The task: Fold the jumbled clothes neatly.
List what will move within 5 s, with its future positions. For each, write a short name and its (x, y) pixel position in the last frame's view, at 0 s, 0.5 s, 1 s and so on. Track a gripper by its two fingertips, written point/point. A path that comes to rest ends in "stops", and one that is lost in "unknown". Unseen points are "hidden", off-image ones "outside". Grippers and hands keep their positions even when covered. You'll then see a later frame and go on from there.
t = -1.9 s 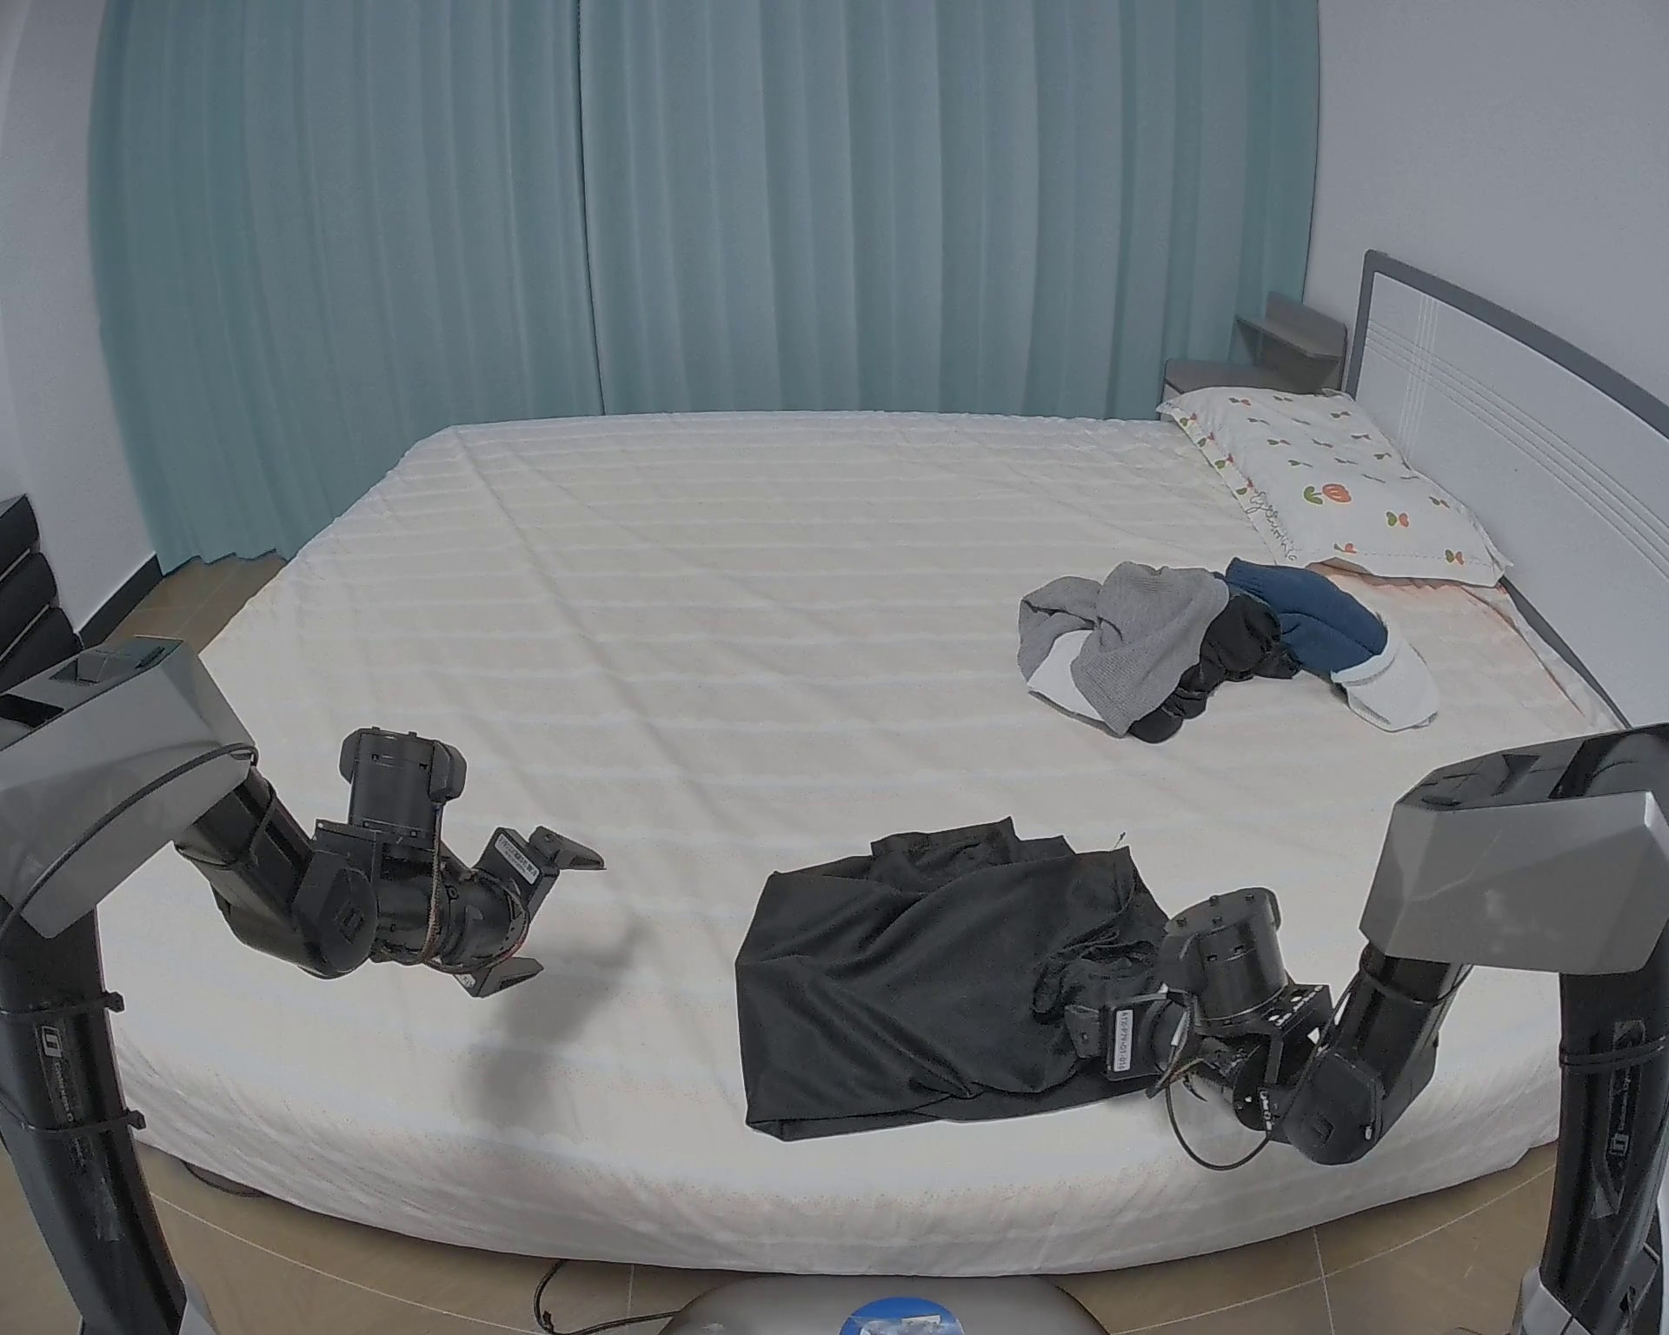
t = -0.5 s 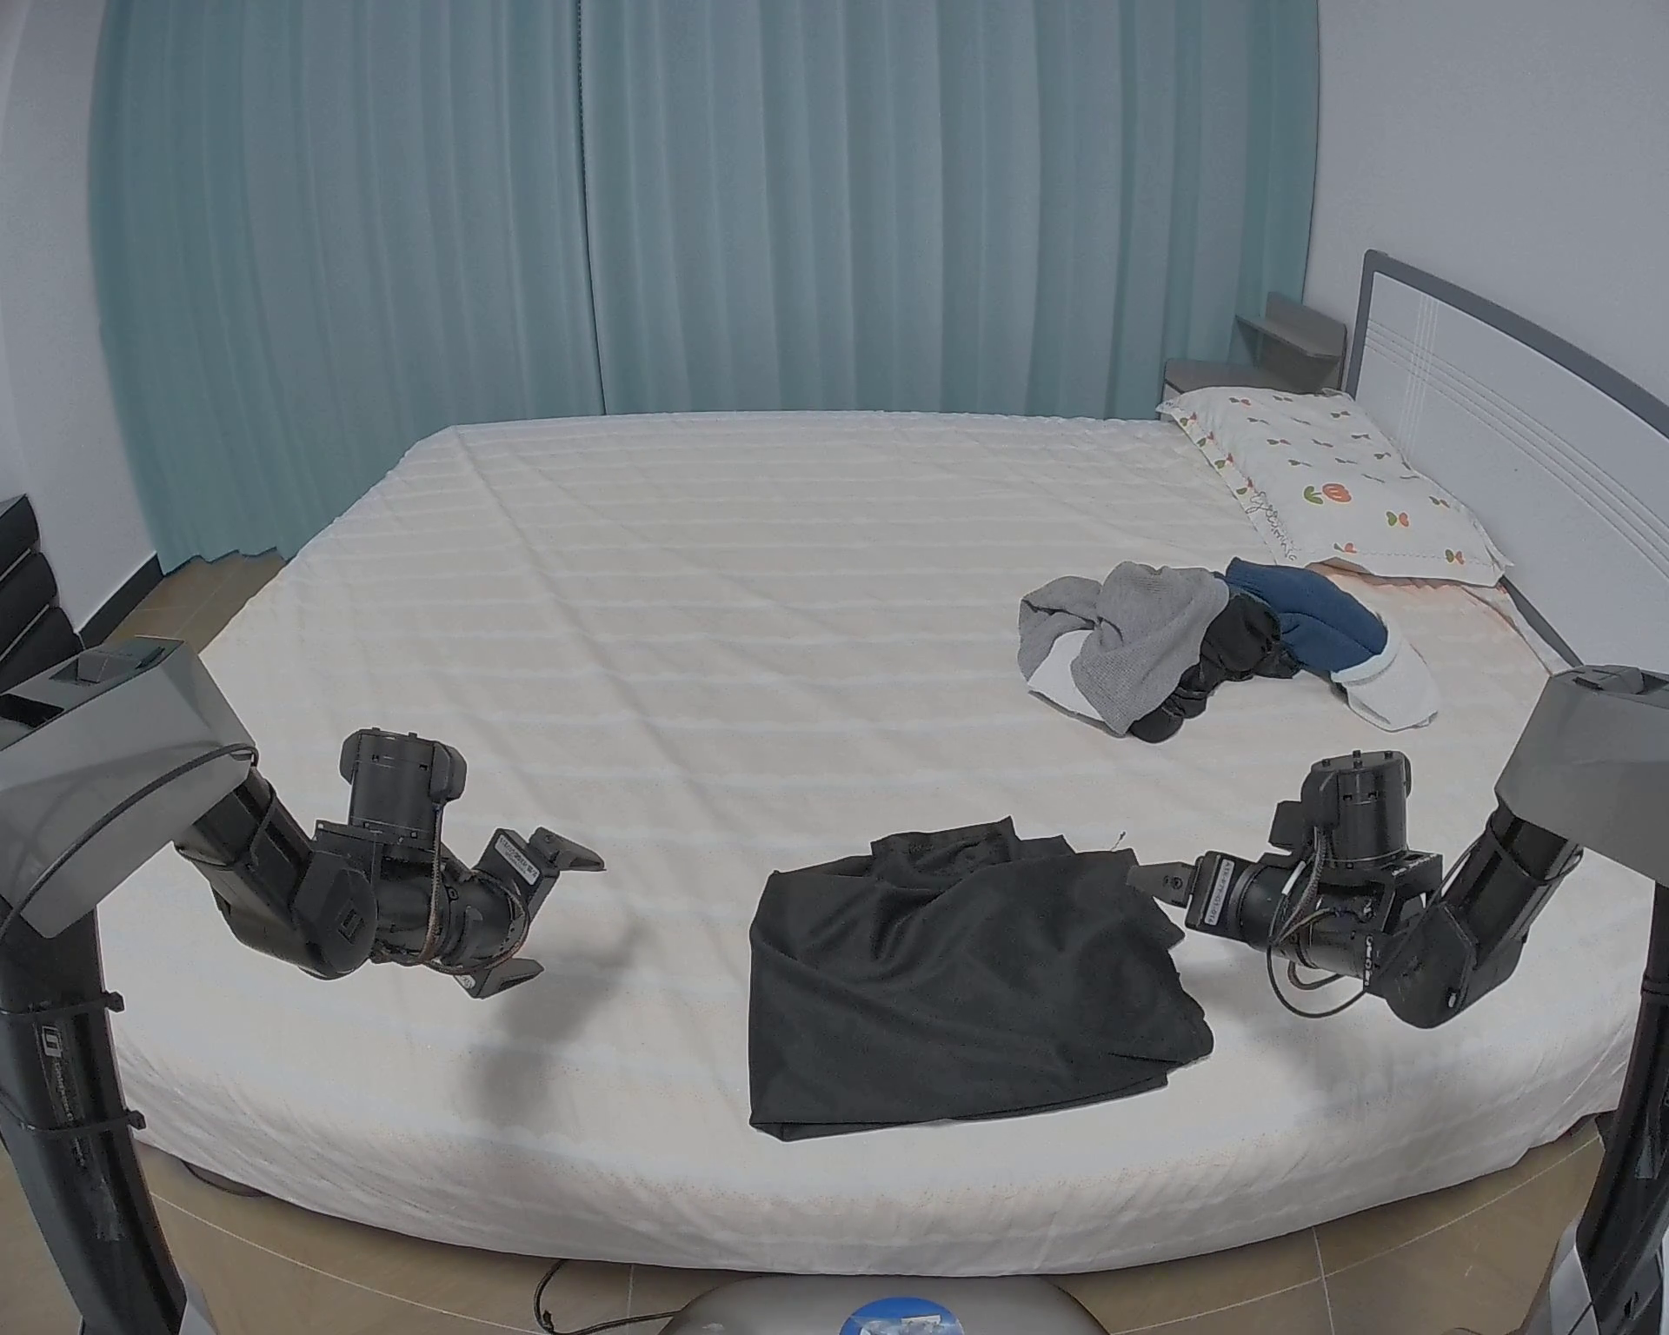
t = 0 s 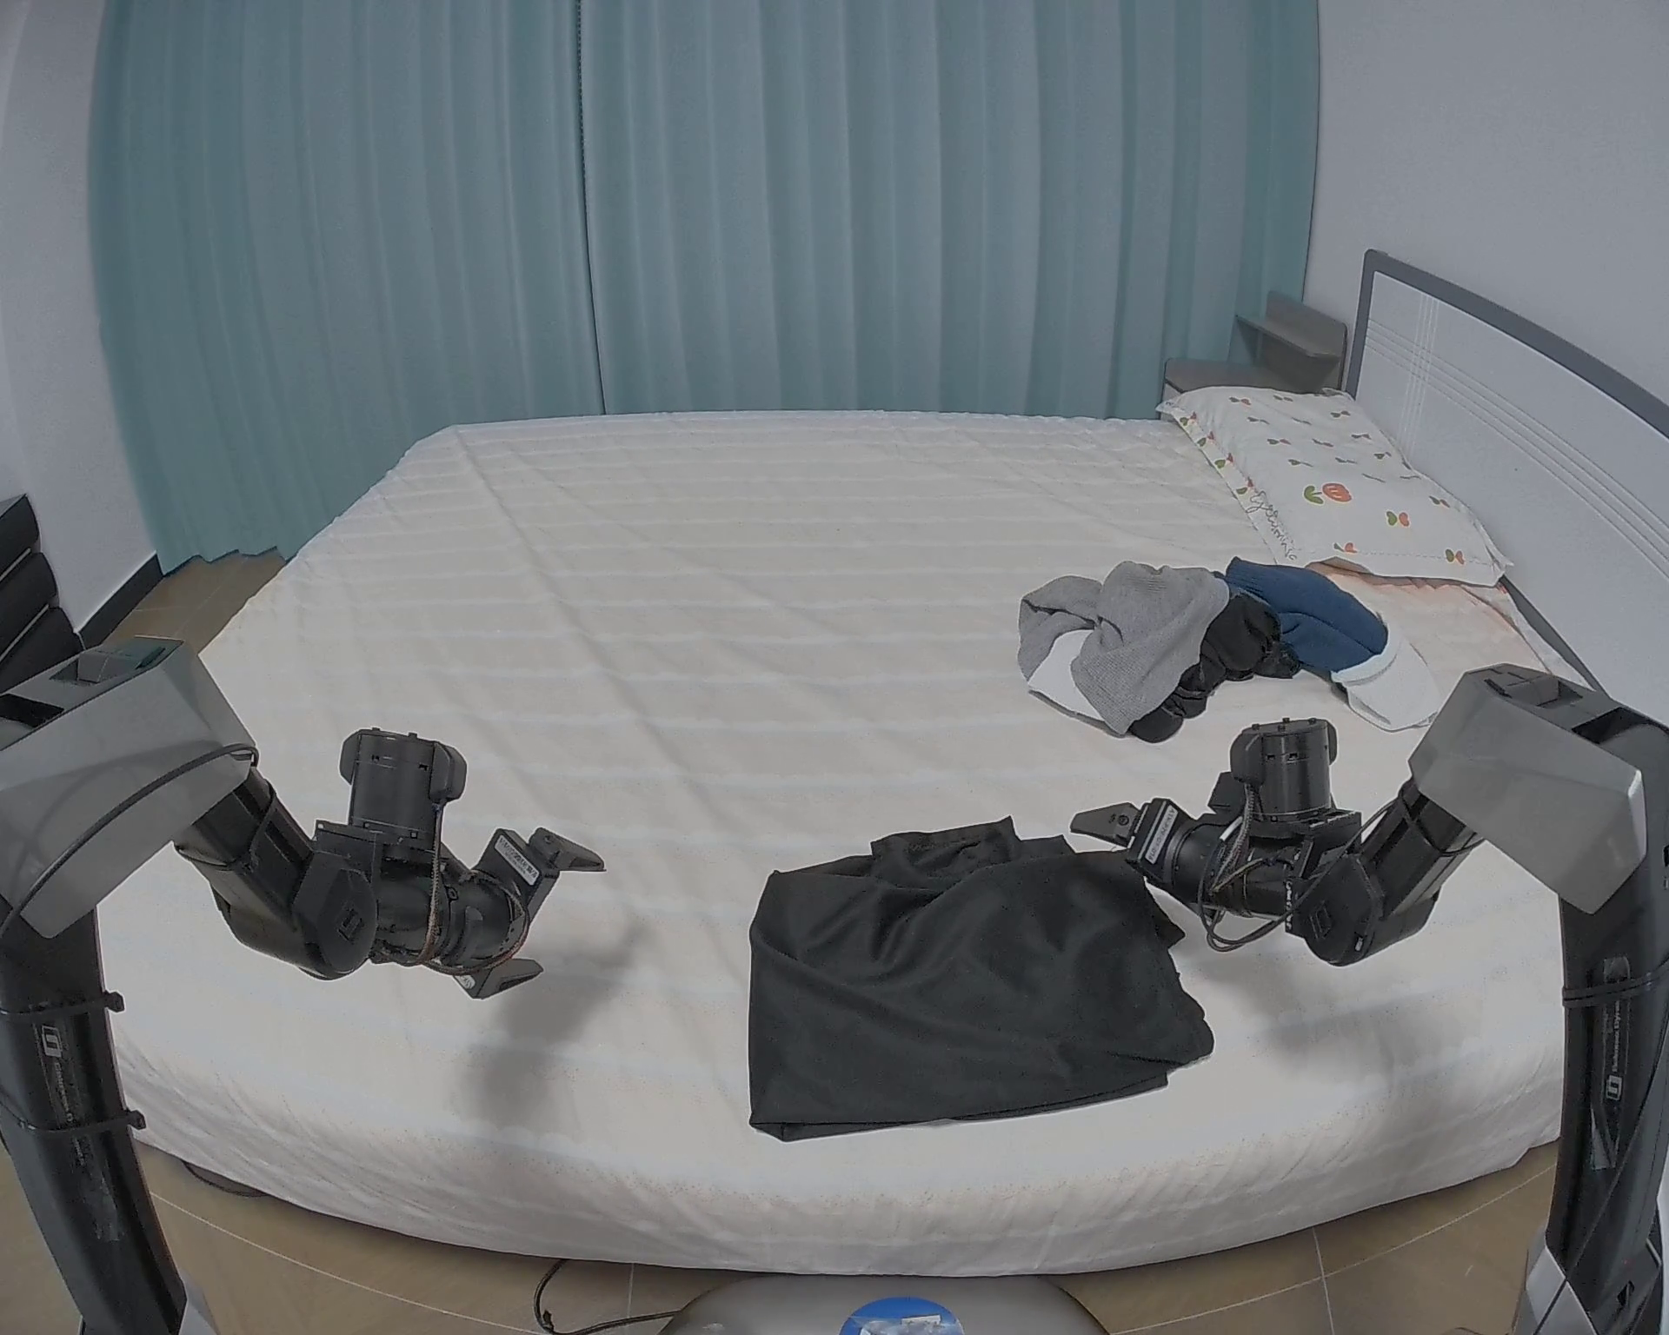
robot's left gripper: (540, 966)/(599, 867) (539, 965)/(598, 867) (539, 965)/(598, 867) (564, 933)/(626, 836) (681, 880)/(760, 800) (736, 912)/(824, 846) (773, 884)/(779, 880) (748, 870)/(753, 866) (738, 870)/(743, 866) (700, 902)/(784, 839) (671, 909)/(745, 830)
robot's right gripper: (1080, 810)/(1151, 865) (1106, 825)/(1132, 850) (1151, 806)/(1153, 810) (1151, 797)/(1154, 801) (1141, 805)/(1143, 810) (1137, 802)/(1139, 807) (1136, 806)/(1138, 810) (1138, 789)/(1140, 793) (1141, 781)/(1144, 785) (1126, 759)/(1169, 824) (1151, 874)/(1206, 930)

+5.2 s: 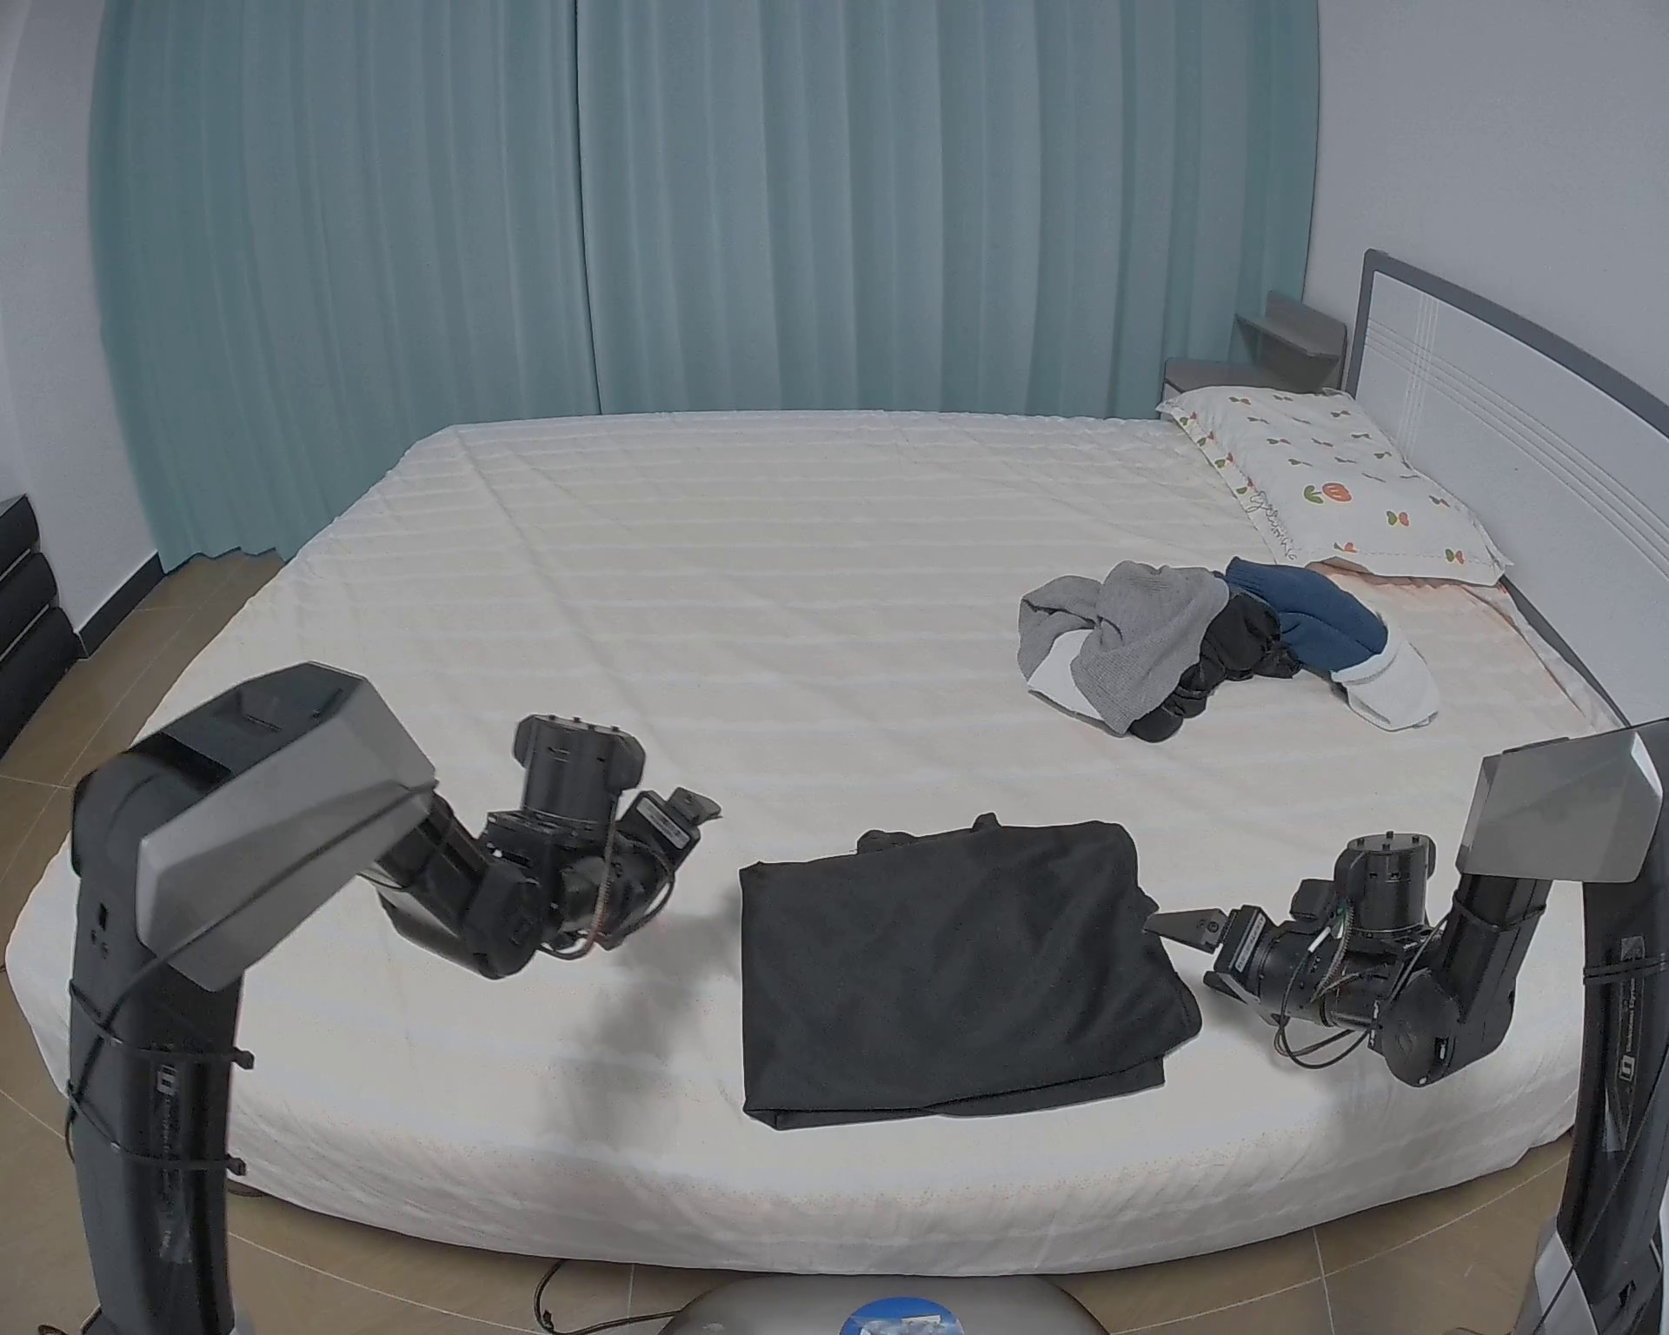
robot's left gripper: (635, 899)/(701, 810) (584, 858)/(642, 761) (582, 856)/(639, 758) (601, 882)/(663, 788) (677, 941)/(766, 876) (721, 968)/(819, 918) (747, 980)/(848, 933) (788, 959)/(794, 956) (783, 962)/(790, 959) (768, 951)/(774, 948) (755, 944)/(761, 940)
robot's right gripper: (1153, 914)/(1209, 967) (1140, 963)/(1198, 1002) (1181, 1015)/(1184, 1016) (1152, 997)/(1218, 1027) (1185, 958)/(1244, 995) (1195, 949)/(1252, 987) (1193, 948)/(1250, 986) (1193, 948)/(1250, 986) (1193, 947)/(1250, 986) (1193, 945)/(1249, 986) (1196, 920)/(1247, 971)

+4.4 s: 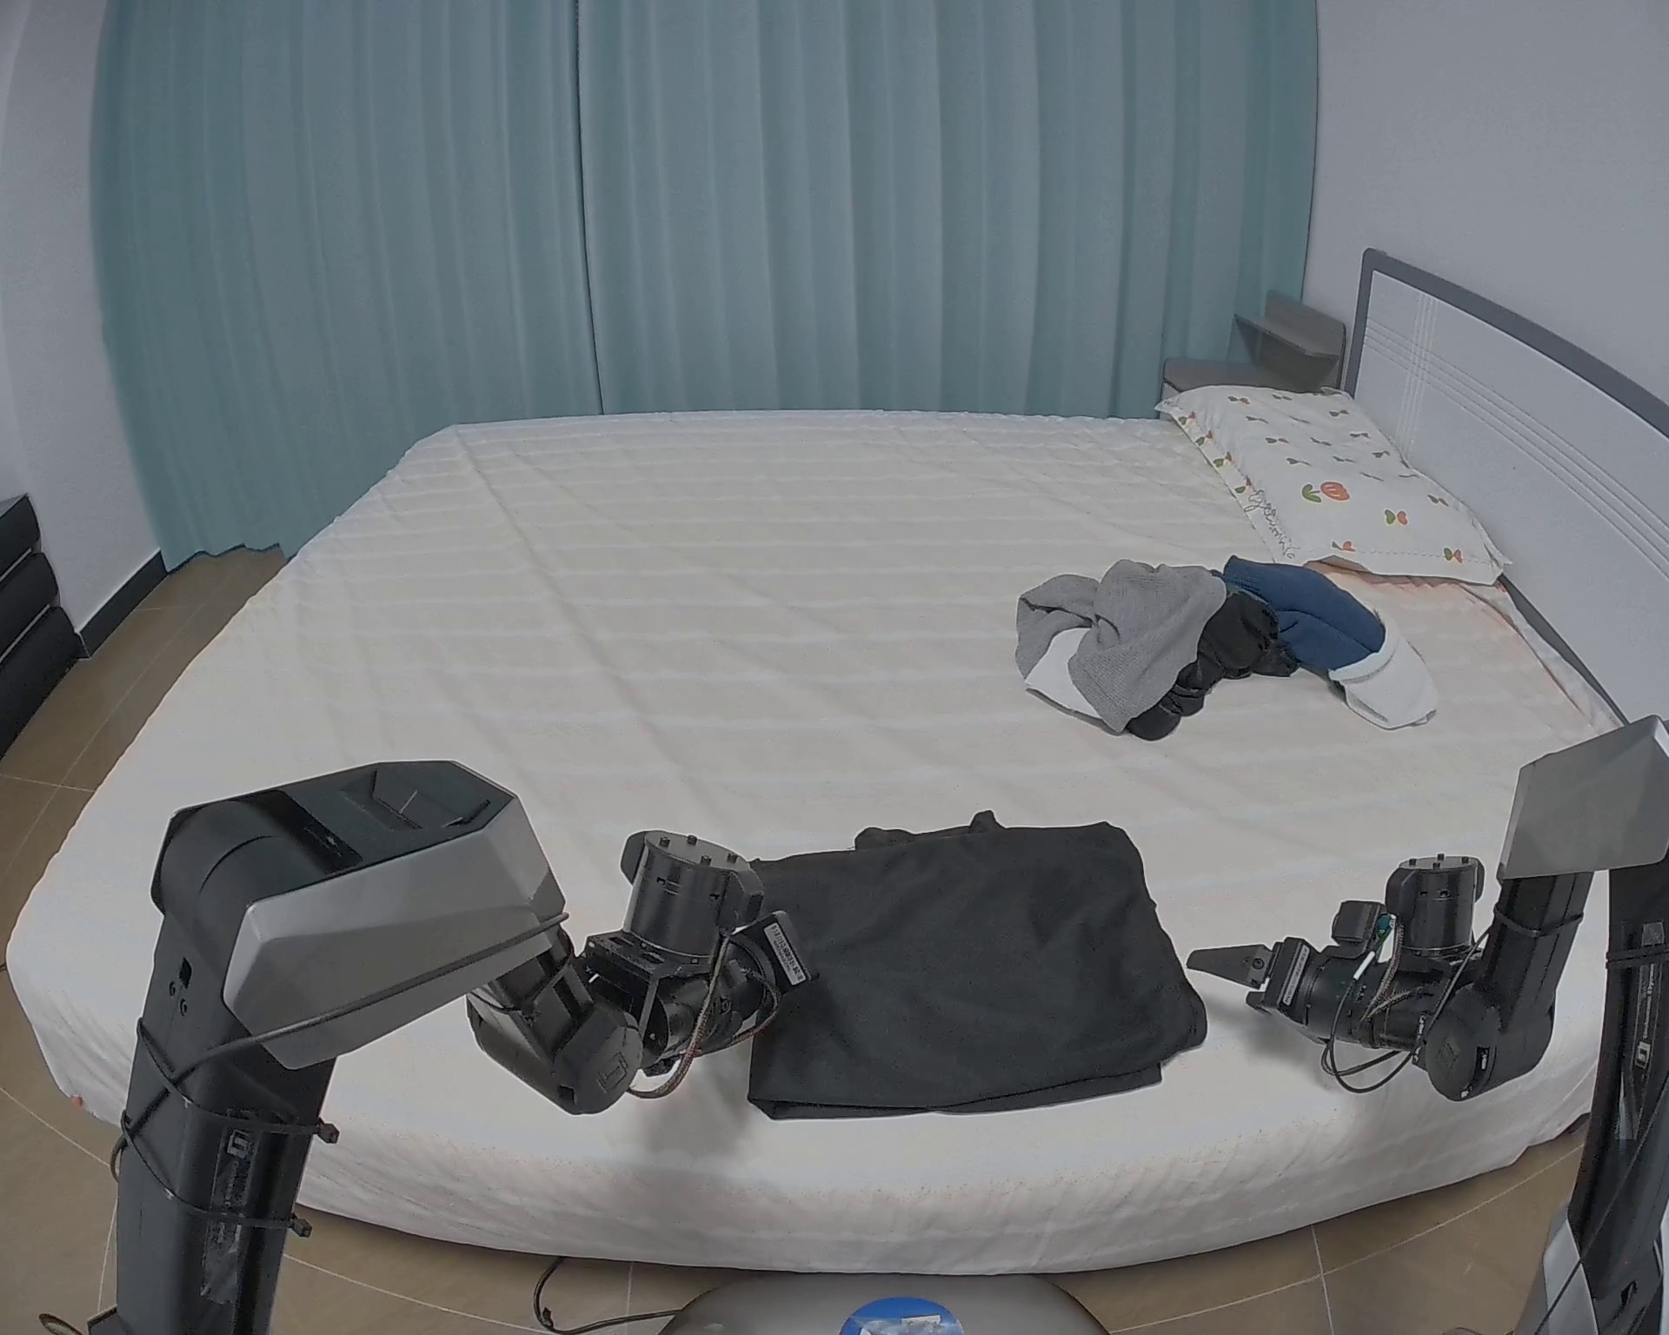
robot's left gripper: (775, 954)/(781, 951) (756, 943)/(762, 940) (743, 952)/(749, 948) (738, 965)/(745, 962) (712, 1001)/(804, 956) (741, 906)/(835, 847) (781, 894)/(796, 884) (744, 880)/(749, 876) (714, 908)/(765, 873) (642, 848)/(741, 784) (493, 713)/(613, 644)
robot's right gripper: (1193, 948)/(1250, 986) (1196, 920)/(1247, 971) (1197, 916)/(1246, 969) (1197, 915)/(1247, 968) (1197, 915)/(1247, 969) (1187, 920)/(1236, 976) (1185, 923)/(1233, 979) (1186, 922)/(1233, 980) (1191, 910)/(1238, 968) (1258, 801)/(1309, 864) (1424, 747)/(1480, 788)

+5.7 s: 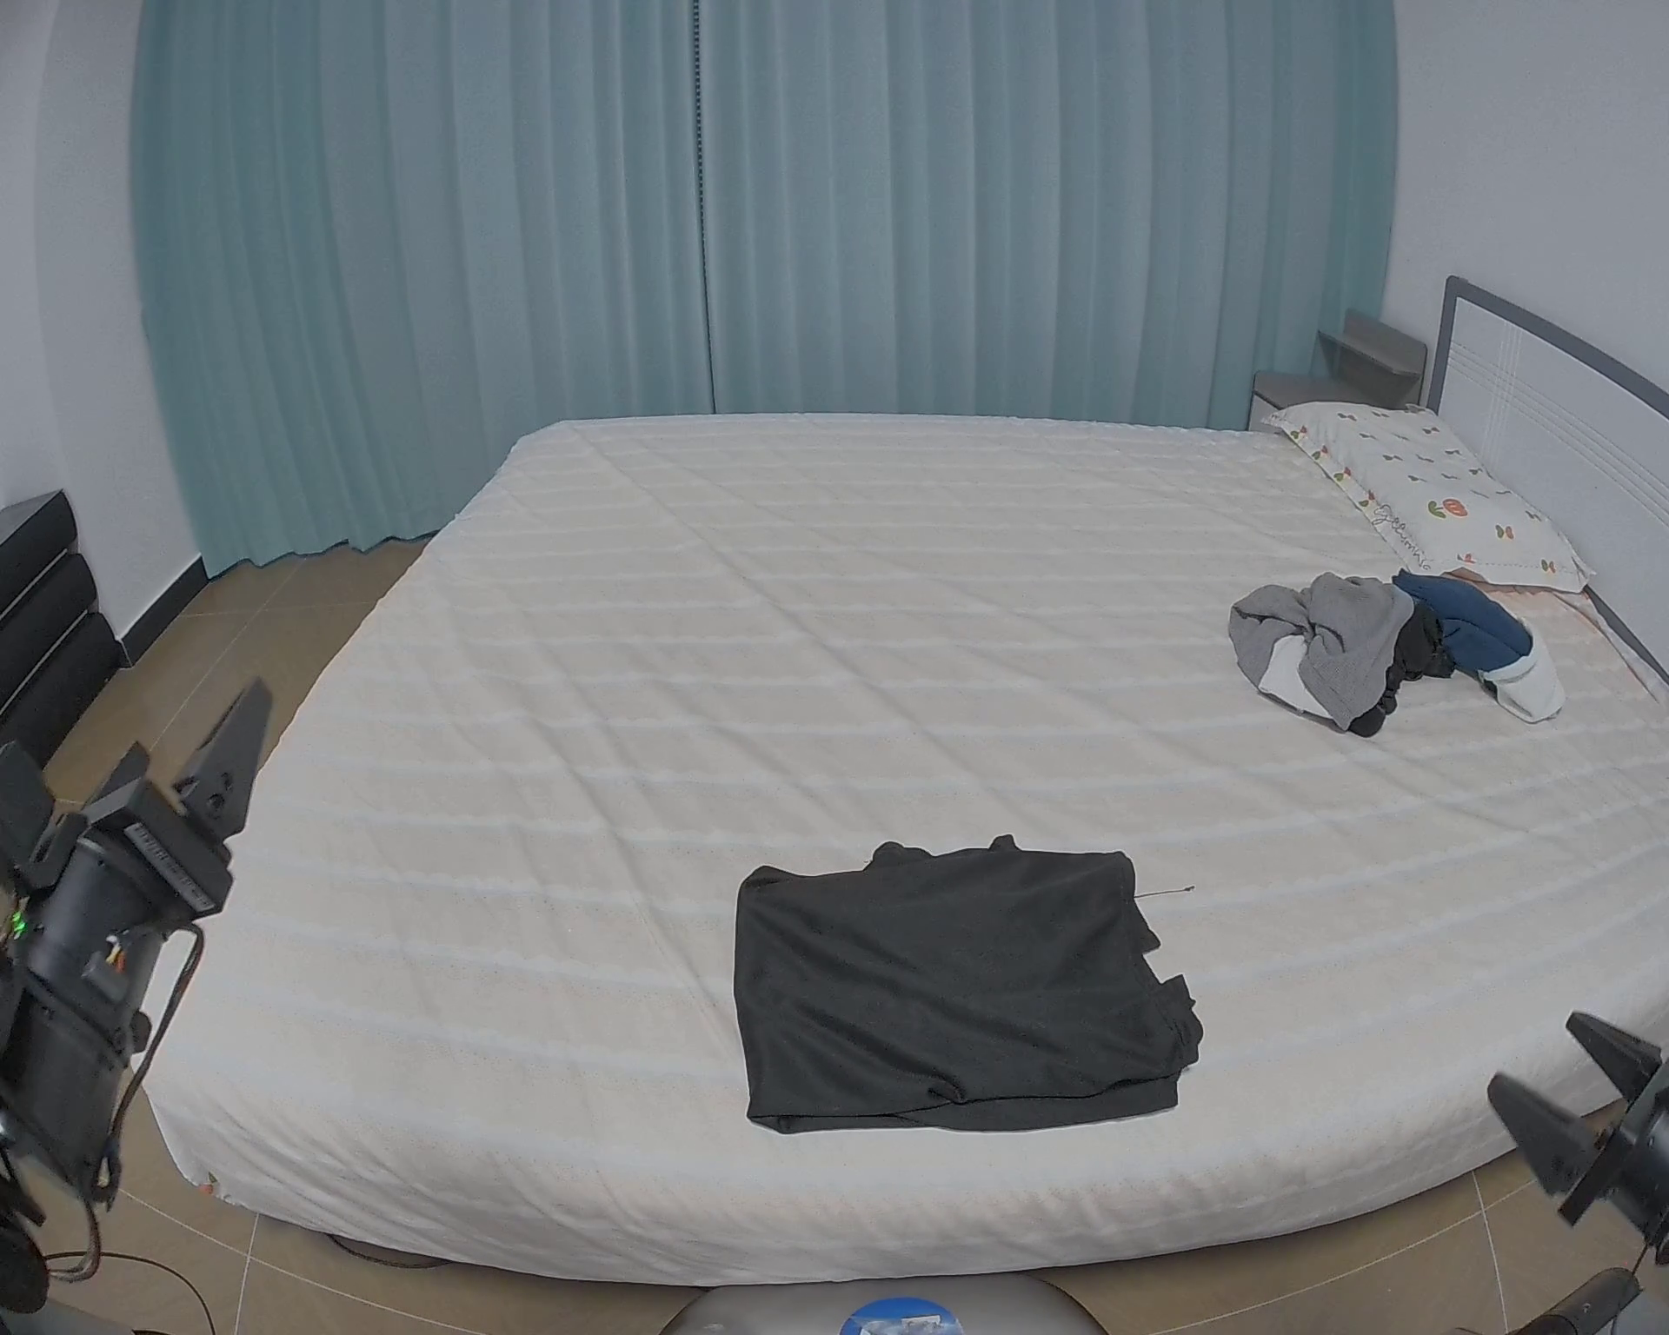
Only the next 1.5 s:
robot's left gripper: (130, 761)/(245, 698) outside outside (45, 1092)/(152, 1137)
robot's right gripper: (1504, 1072)/(1576, 1017) (1546, 1130)/(1638, 1056) (1557, 1134)/(1651, 1065) (1557, 1139)/(1645, 1057)

